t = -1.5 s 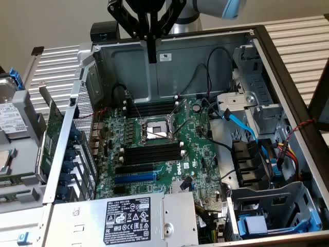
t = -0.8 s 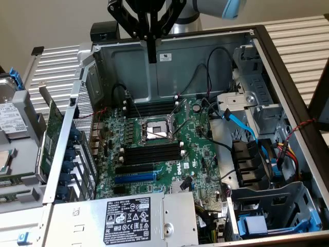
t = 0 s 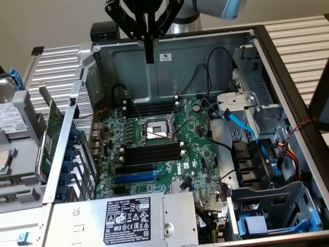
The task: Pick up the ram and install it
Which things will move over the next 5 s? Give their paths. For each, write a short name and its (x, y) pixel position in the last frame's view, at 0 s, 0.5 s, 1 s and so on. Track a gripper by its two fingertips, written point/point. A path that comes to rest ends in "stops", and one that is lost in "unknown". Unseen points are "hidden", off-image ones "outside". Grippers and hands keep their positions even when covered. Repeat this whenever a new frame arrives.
black two-finger robot gripper: (149, 63)/(152, 63) (137, 65)/(140, 64) (125, 67)/(129, 66) (113, 68)/(117, 68) (101, 70)/(105, 69) (88, 72)/(92, 72) (76, 74)/(79, 73) (63, 76)/(67, 76) (51, 78)/(54, 78) (38, 80)/(42, 80) (25, 83)/(29, 82)

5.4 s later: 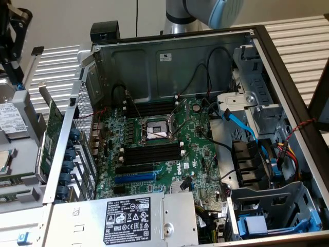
black two-finger robot gripper: (15, 84)/(19, 84) (4, 87)/(6, 86) outside outside outside outside outside outside outside outside outside

